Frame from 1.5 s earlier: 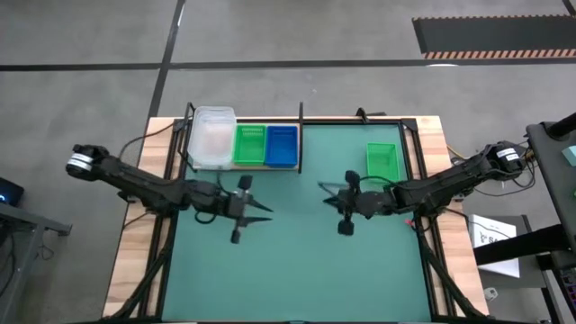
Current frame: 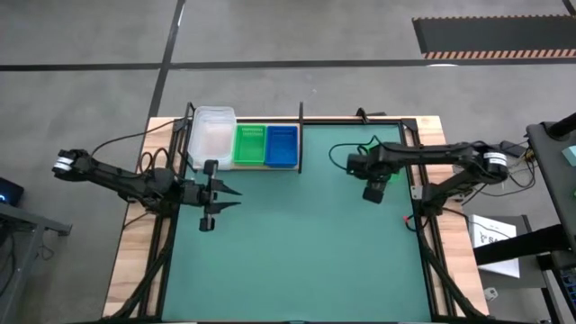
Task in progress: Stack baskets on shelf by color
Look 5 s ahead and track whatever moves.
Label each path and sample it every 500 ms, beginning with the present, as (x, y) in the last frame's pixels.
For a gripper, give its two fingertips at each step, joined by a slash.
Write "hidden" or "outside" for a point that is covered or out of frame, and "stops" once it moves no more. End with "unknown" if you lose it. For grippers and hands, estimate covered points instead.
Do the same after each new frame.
green plastic basket: (383, 163) (383, 163) (376, 166) (339, 159) (284, 152) (258, 143) (256, 135) (255, 138) (250, 143) stops
robot's left gripper: (240, 195)/(239, 201) (240, 195)/(240, 201) (241, 195)/(240, 201) (237, 193)/(237, 199) (223, 189)/(223, 195) (210, 184)/(209, 190) (209, 184)/(209, 191) (208, 184)/(208, 190) (208, 184)/(208, 190) (210, 185)/(210, 191) (226, 195)/(225, 201)
robot's right gripper: (375, 182)/(377, 176) (377, 184)/(378, 180) (365, 182)/(365, 182) (336, 179)/(336, 179) (285, 178)/(285, 178) (256, 164)/(256, 164) (253, 154)/(253, 153) (253, 151)/(254, 148) (250, 150)/(252, 145) (278, 192)/(278, 192) (286, 227)/(286, 227)

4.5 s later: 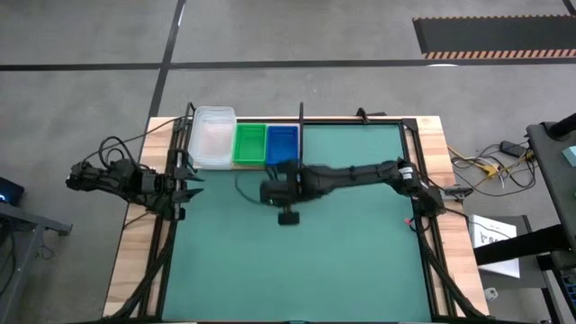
robot's left gripper: (210, 185)/(210, 191) (226, 195)/(225, 201) (222, 212)/(221, 218) stops
robot's right gripper: (278, 192)/(278, 192) (286, 227)/(286, 227) (327, 208)/(327, 208) (354, 194)/(354, 194) (368, 186)/(368, 186) (368, 191)/(368, 191) stops

